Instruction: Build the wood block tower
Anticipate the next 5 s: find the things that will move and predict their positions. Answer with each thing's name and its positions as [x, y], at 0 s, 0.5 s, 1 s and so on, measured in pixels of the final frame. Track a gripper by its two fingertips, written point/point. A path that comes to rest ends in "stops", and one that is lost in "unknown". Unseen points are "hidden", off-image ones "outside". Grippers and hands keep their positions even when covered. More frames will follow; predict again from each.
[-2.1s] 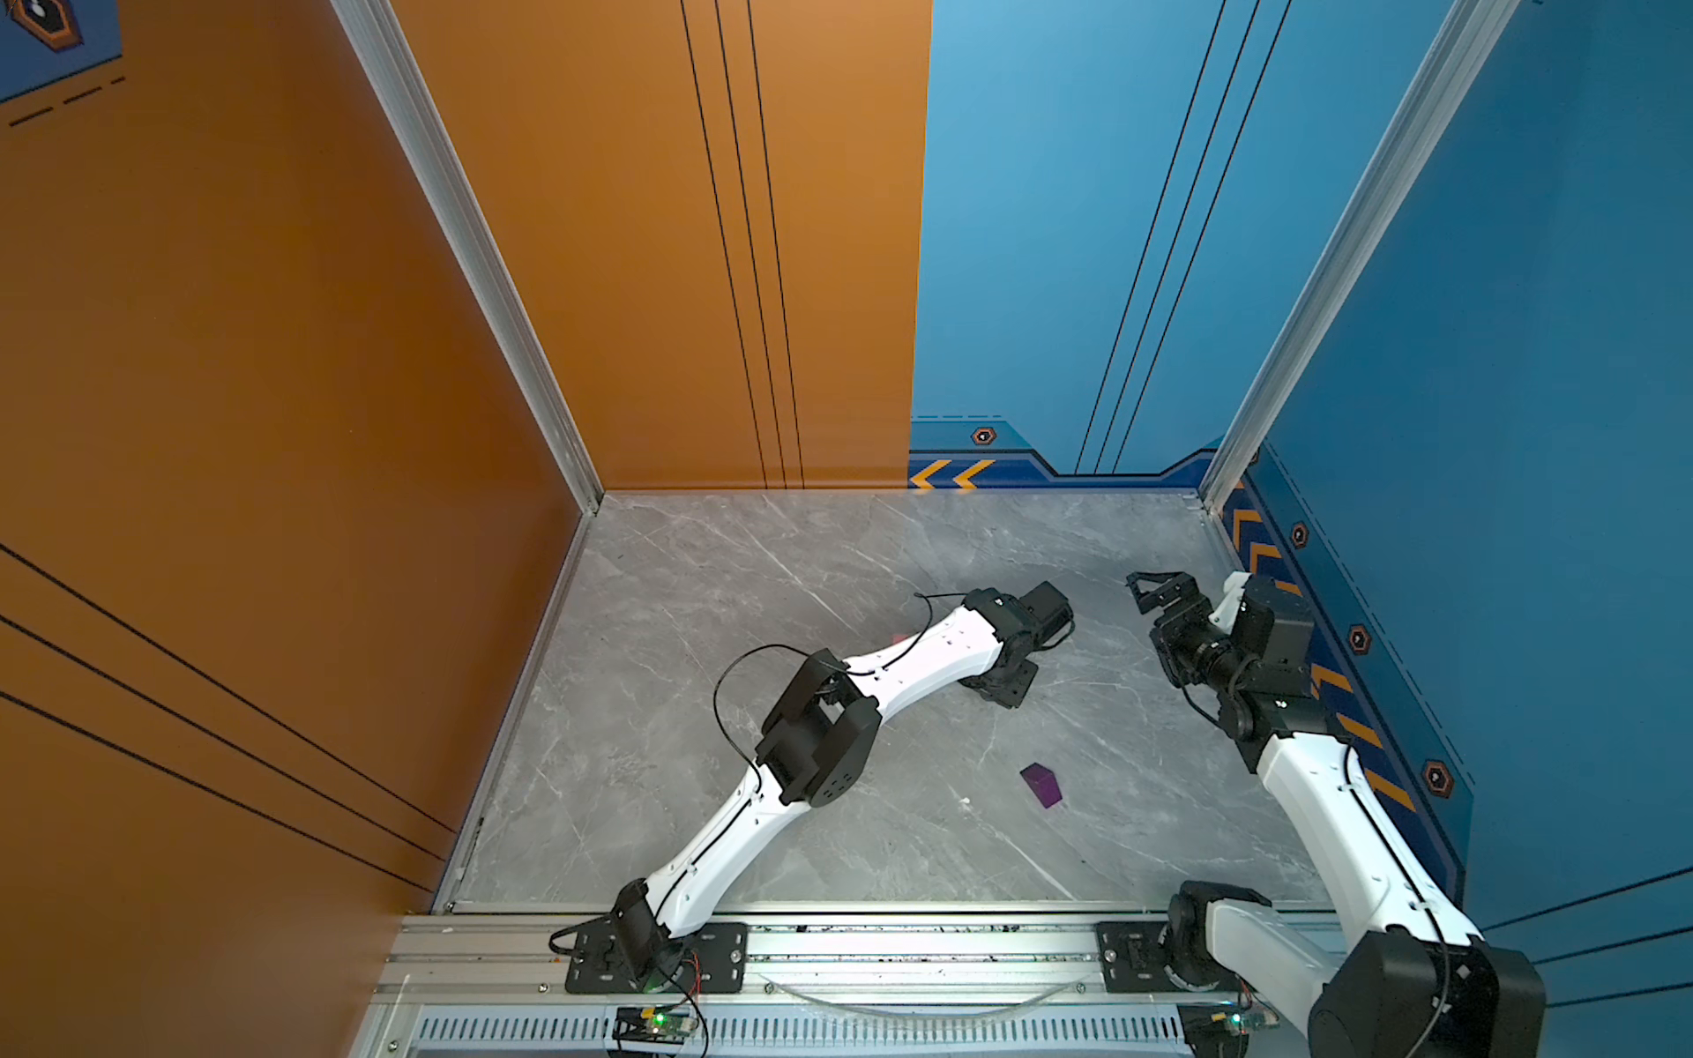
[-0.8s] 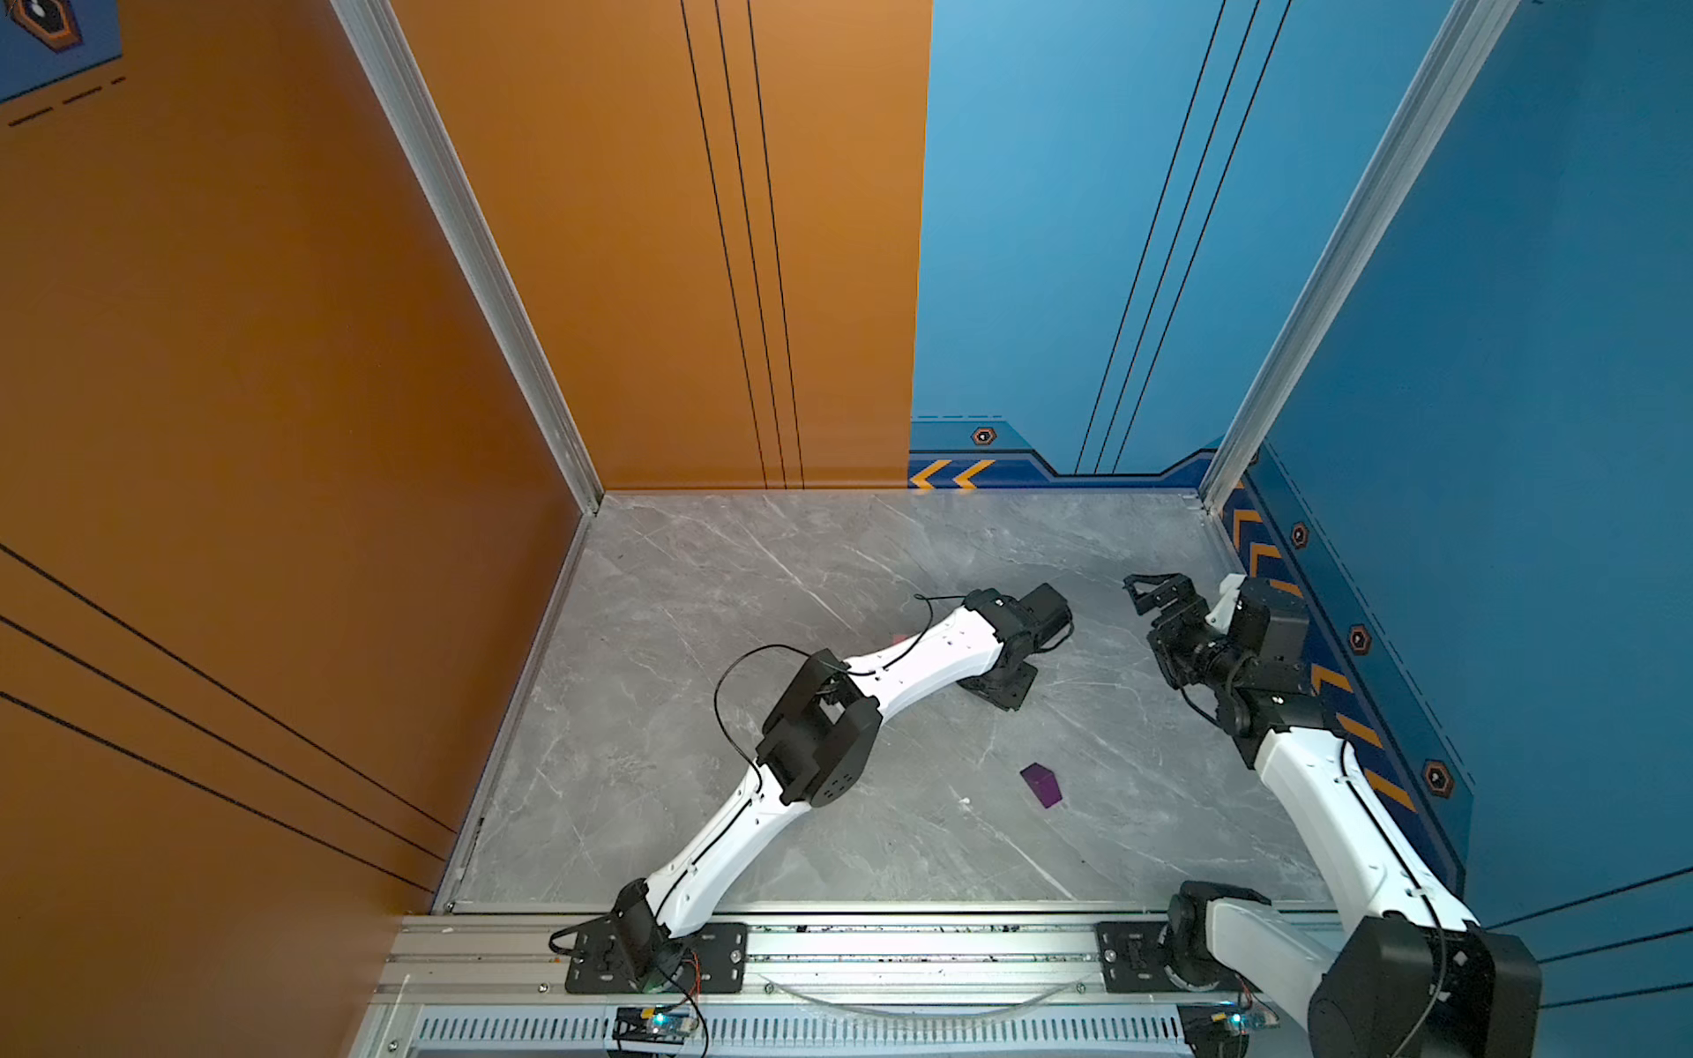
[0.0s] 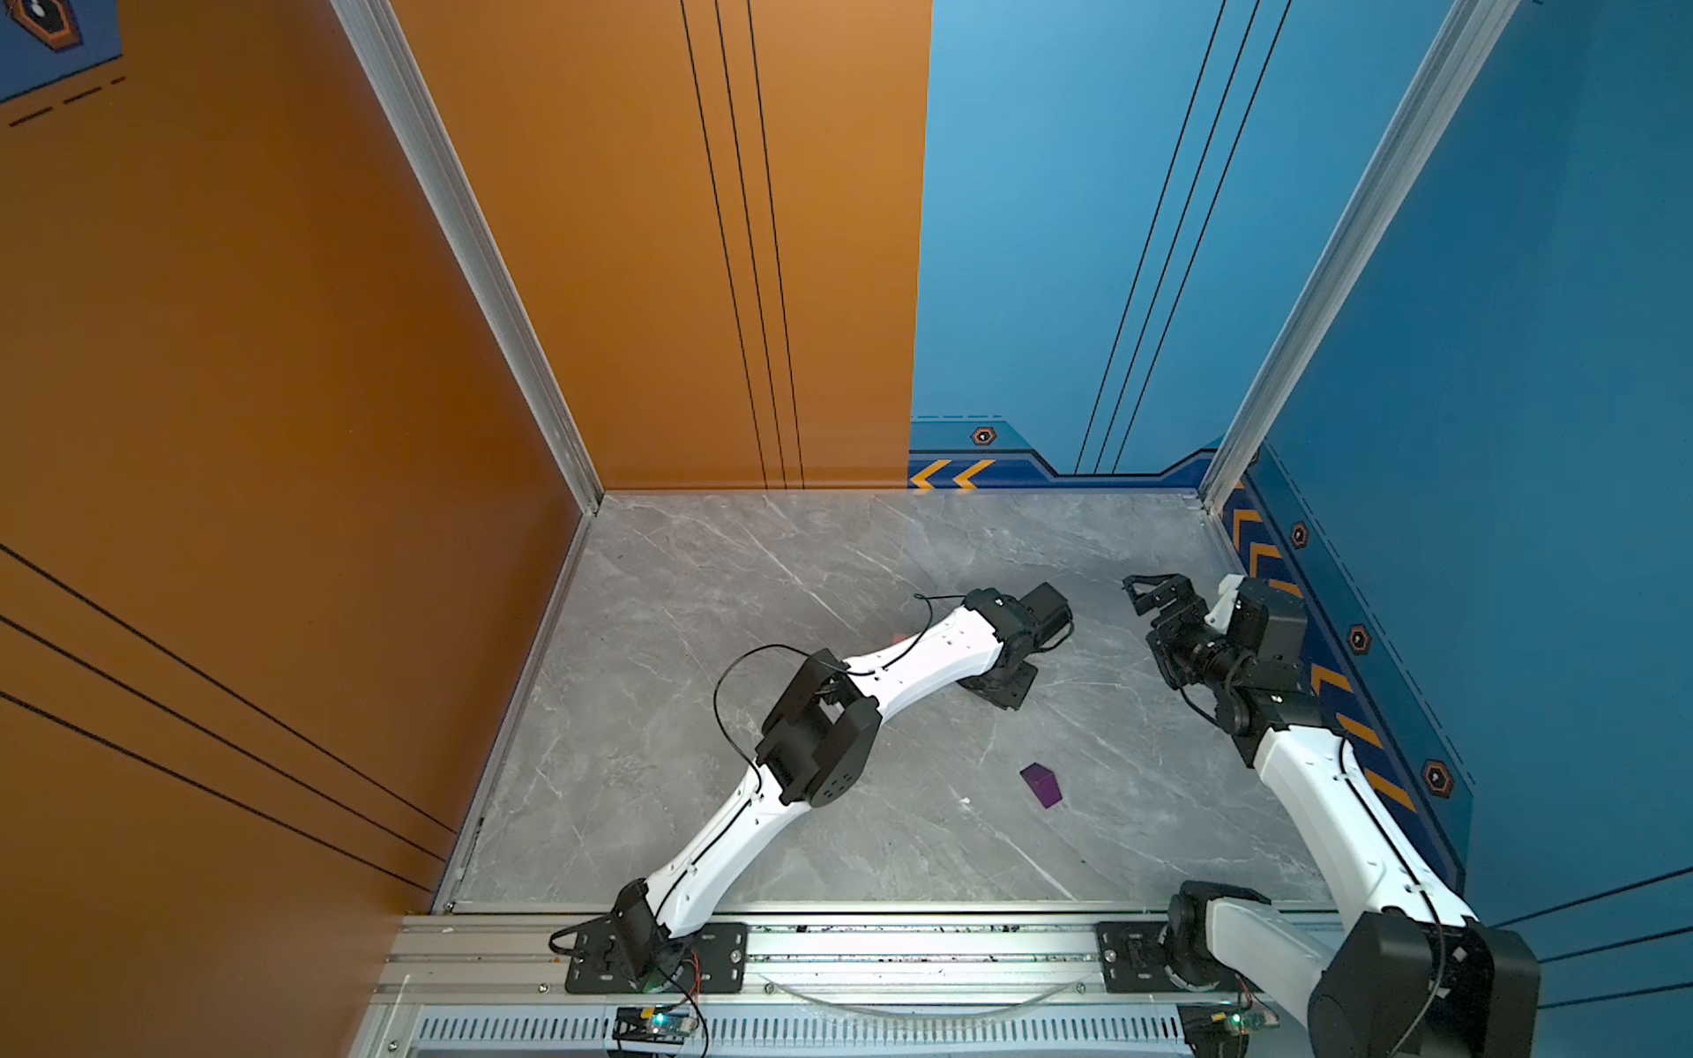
robot's left gripper: [983, 686]/[999, 695] [986, 671]/[1003, 680] [975, 661]/[992, 673] [942, 632]/[959, 643] [917, 631]/[935, 641] stops

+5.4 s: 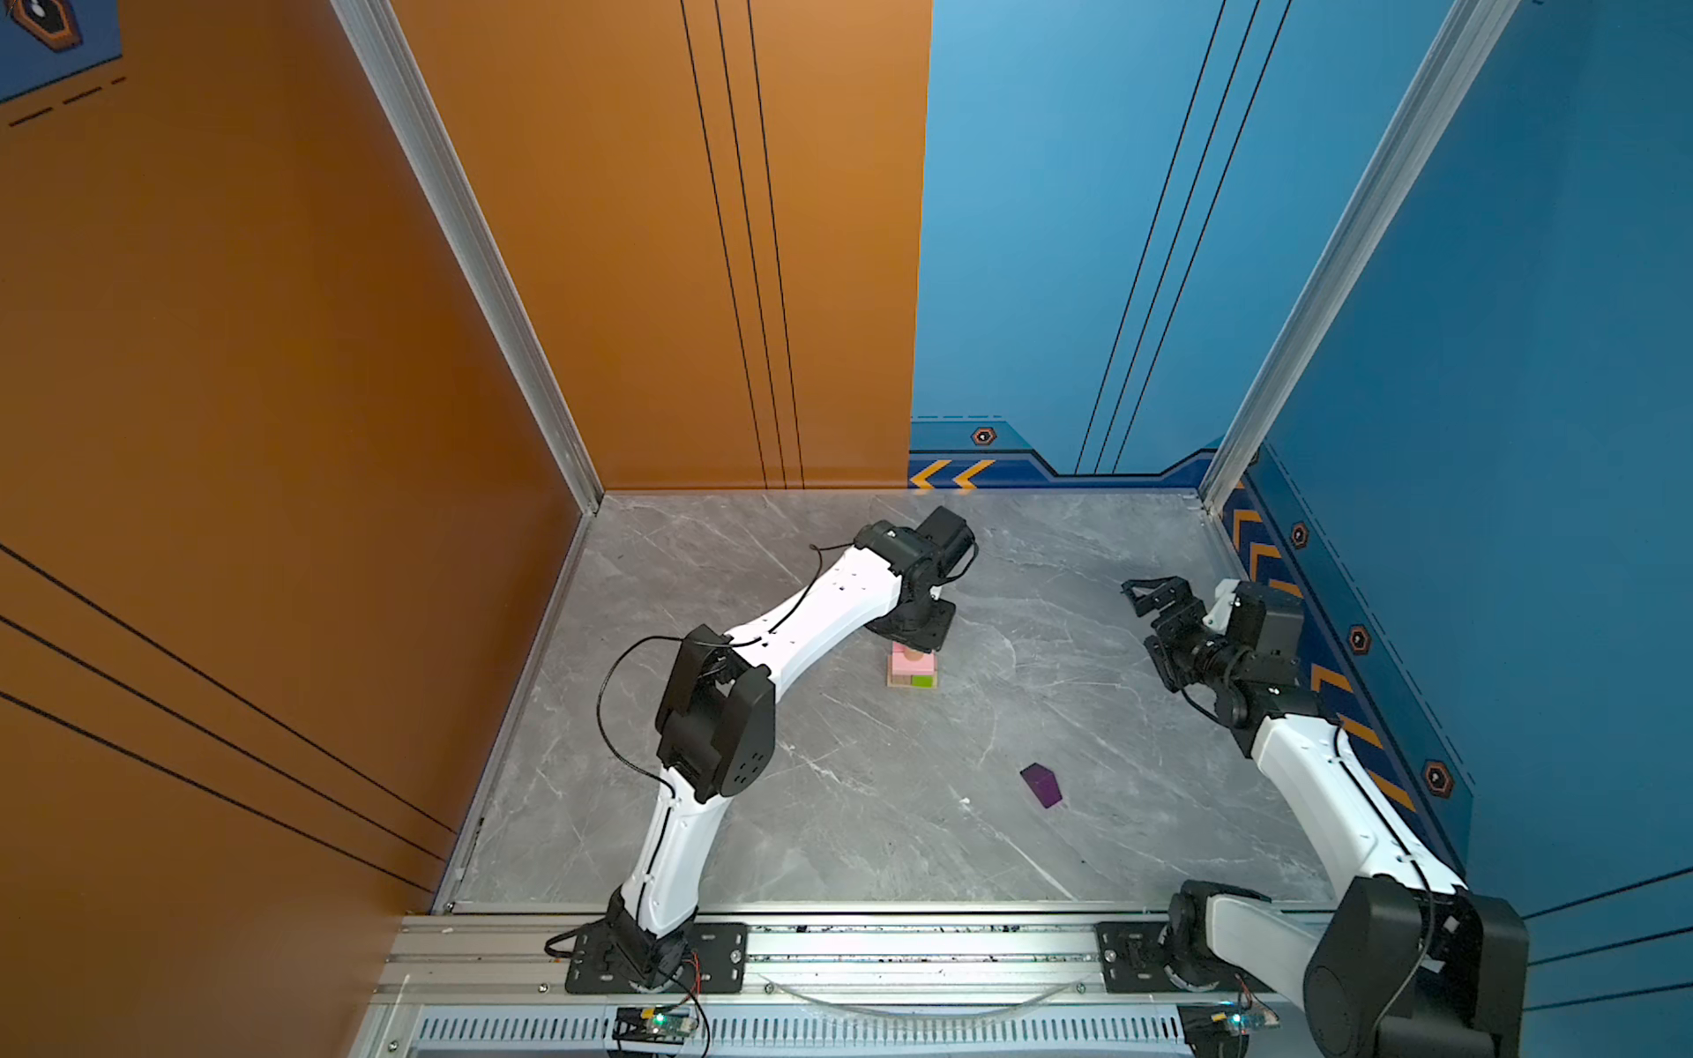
robot's left gripper: [906, 635]/[926, 642] [905, 635]/[926, 642] [902, 636]/[926, 644] [893, 633]/[938, 648] [918, 616]/[967, 637] [989, 691]/[1031, 727] [1016, 735]/[1043, 787] [1019, 745]/[1039, 799] [1021, 744]/[1039, 796] [1028, 742]/[1047, 793] [1028, 732]/[1054, 776]
robot's right gripper: [1126, 585]/[1147, 638] [1126, 585]/[1147, 638] [1125, 586]/[1146, 640] [1125, 586]/[1146, 639] [1125, 586]/[1146, 640] [1138, 586]/[1159, 639] [1156, 586]/[1176, 641] [1162, 591]/[1180, 647] stops

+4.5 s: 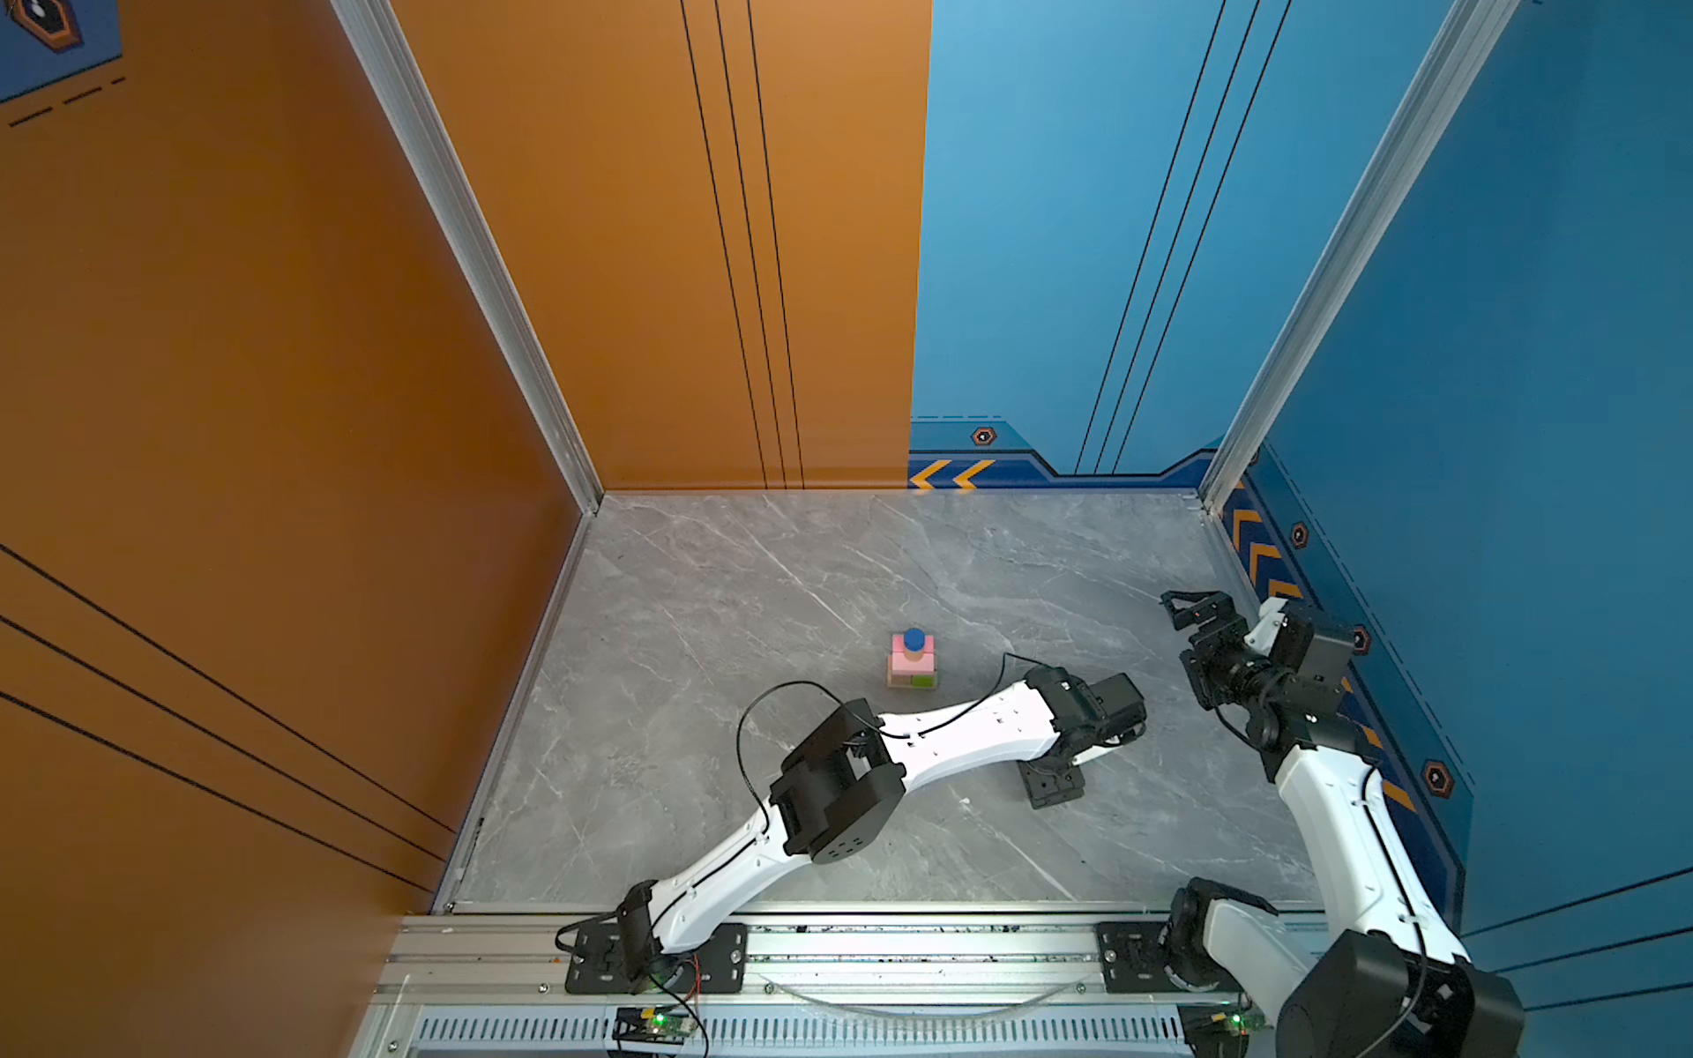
robot's left gripper: [1028, 742]/[1047, 794] [1028, 732]/[1054, 776] [1032, 731]/[1058, 763] [1036, 736]/[1057, 762] [1040, 740]/[1053, 757] [1040, 741]/[1053, 757] [1047, 723]/[1060, 740] [1040, 716]/[1051, 735] [1007, 700]/[1017, 720] [960, 659]/[968, 679] [930, 646]/[938, 664]
robot's right gripper: [1166, 595]/[1183, 652] [1166, 597]/[1183, 653] [1164, 596]/[1180, 652] [1164, 595]/[1180, 650] [1164, 595]/[1180, 651] [1163, 595]/[1179, 651] [1159, 597]/[1175, 653] [1142, 602]/[1159, 657] [1132, 601]/[1151, 656] [1123, 597]/[1143, 650] [1111, 591]/[1132, 643]

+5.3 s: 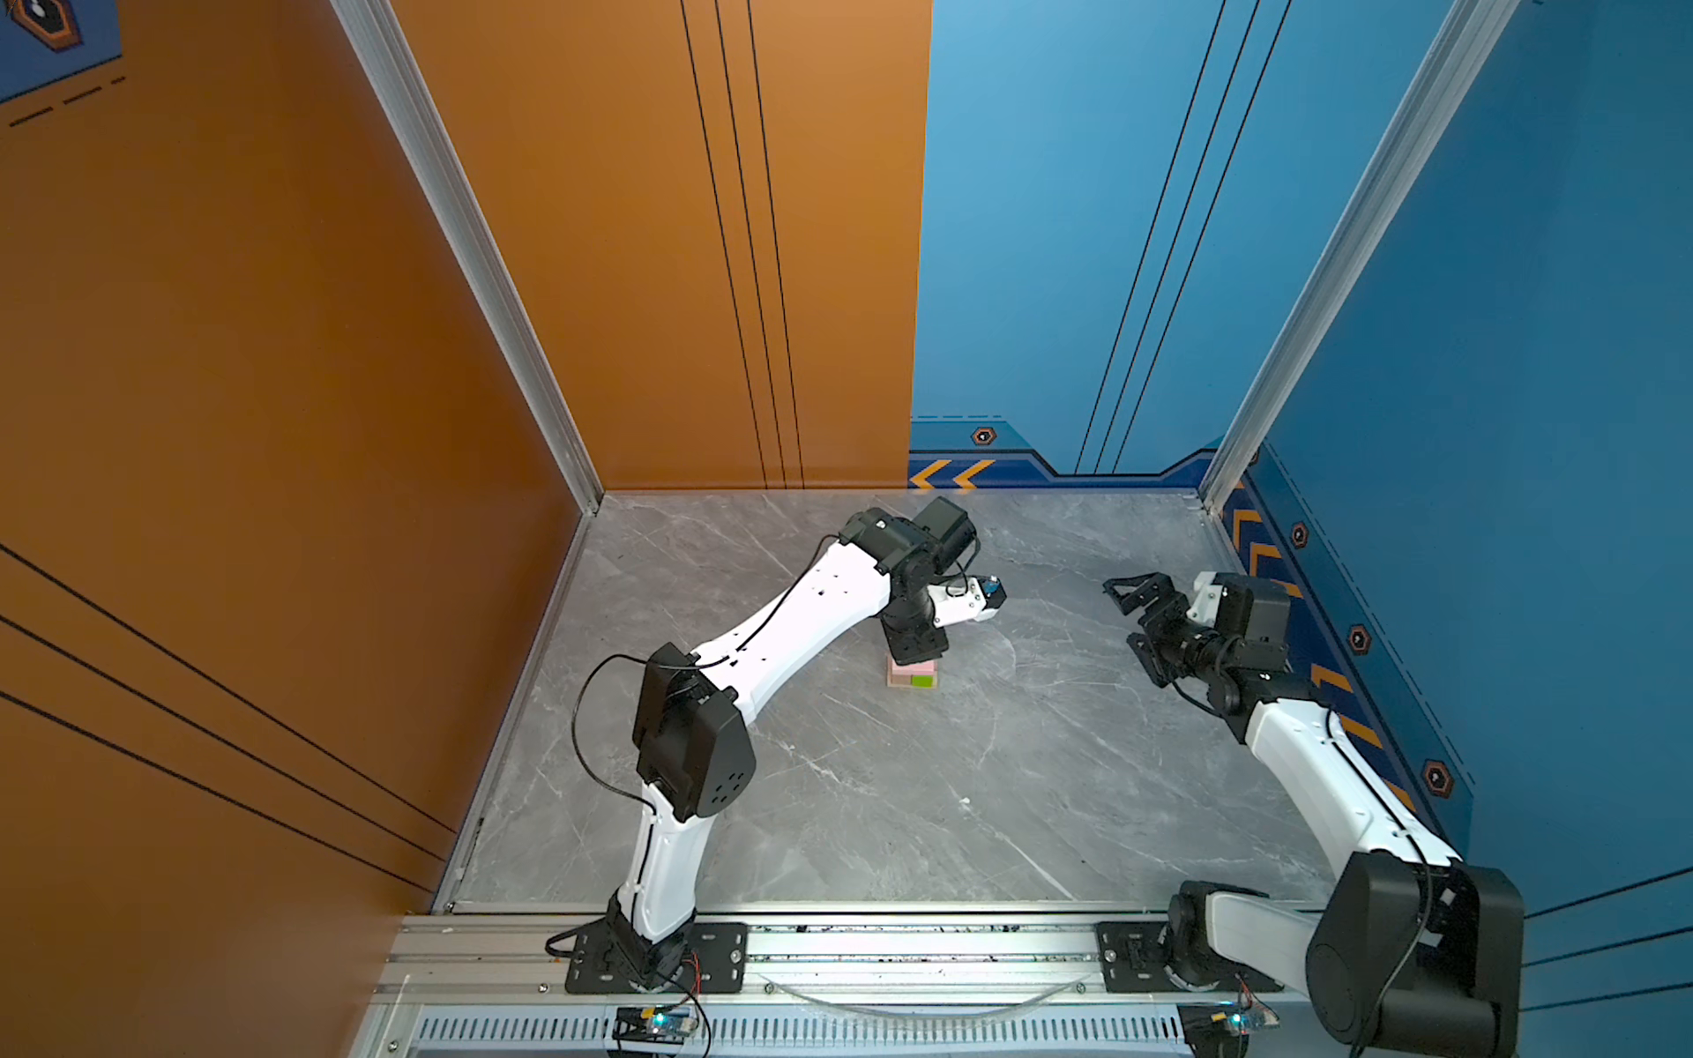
robot's right gripper: [1106, 584]/[1128, 636] [1100, 584]/[1127, 636] [1097, 586]/[1125, 637] [1084, 588]/[1114, 639] [1077, 587]/[1108, 637] stops

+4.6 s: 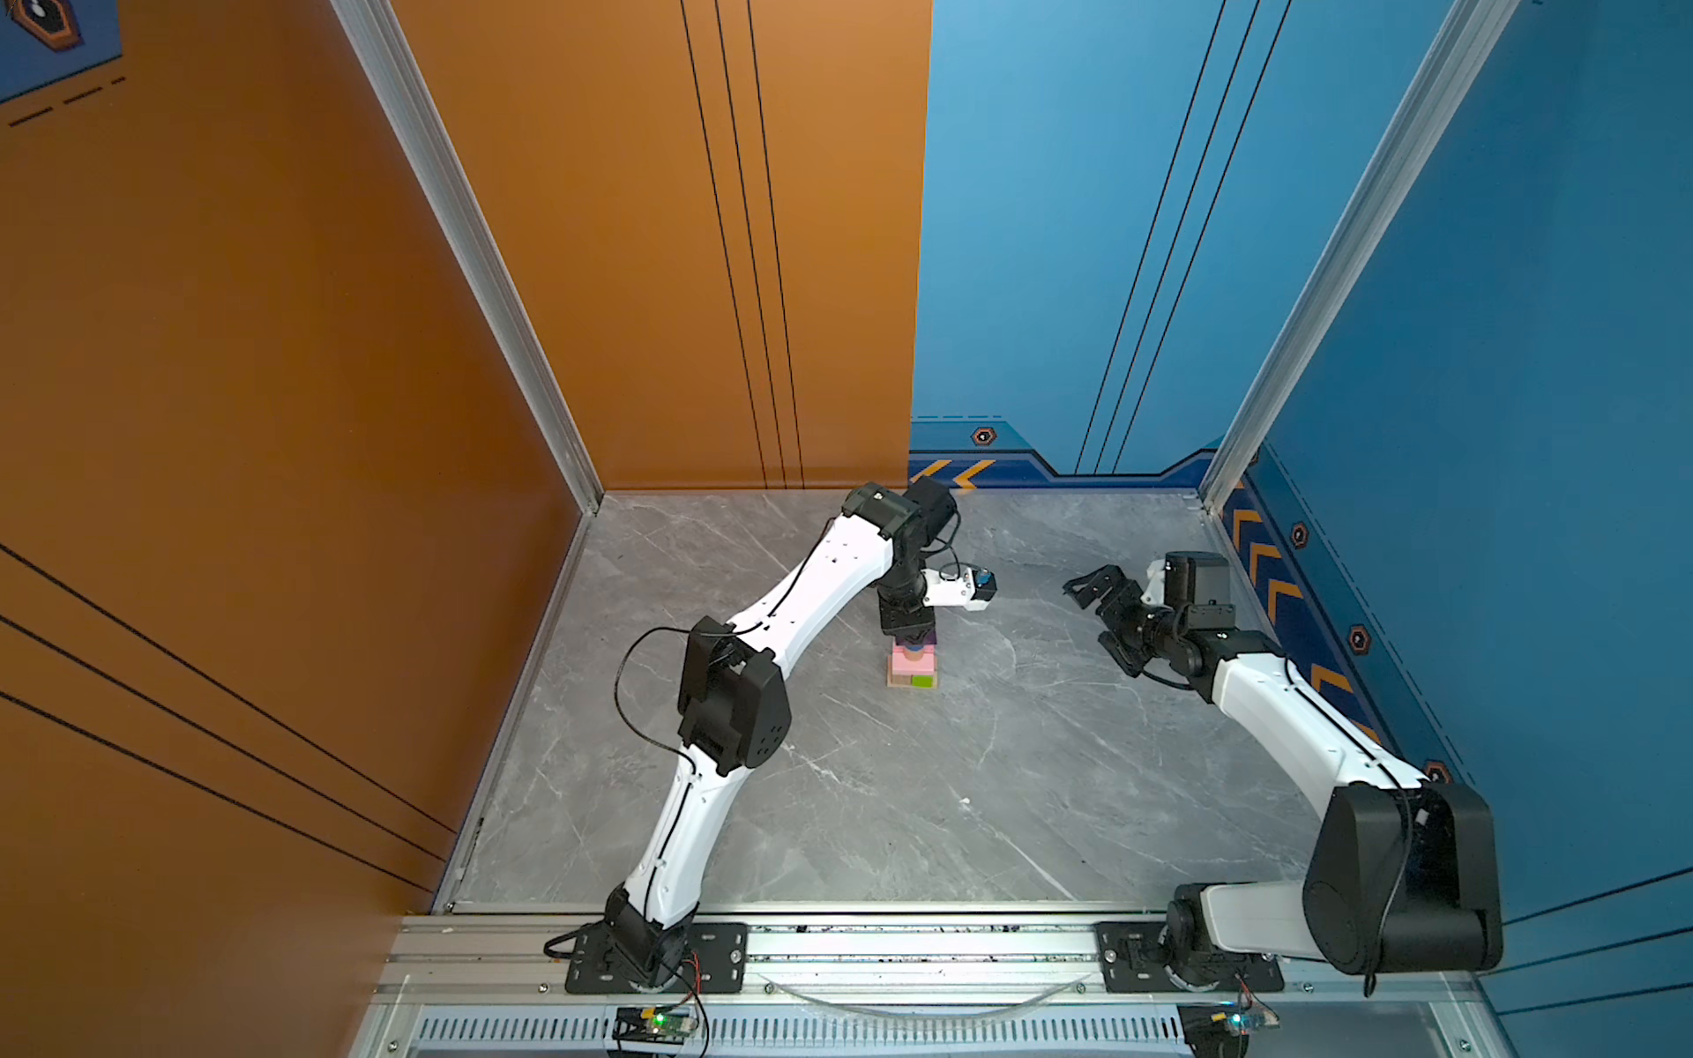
robot's left gripper: [915, 623]/[917, 640] [915, 622]/[917, 641] [915, 619]/[918, 646] [912, 599]/[919, 655] [907, 570]/[921, 630] [894, 530]/[933, 575] [867, 574]/[897, 580] [879, 638]/[880, 638] [880, 654]/[881, 654] stops
robot's right gripper: [1067, 586]/[1099, 635] [1066, 587]/[1099, 636] [1066, 587]/[1098, 636] [1064, 587]/[1097, 636] [1056, 580]/[1090, 627] [1043, 573]/[1078, 614] [1026, 586]/[1063, 613] [986, 614]/[987, 615] [958, 632]/[959, 633] [950, 632]/[951, 633] [941, 632]/[943, 632]

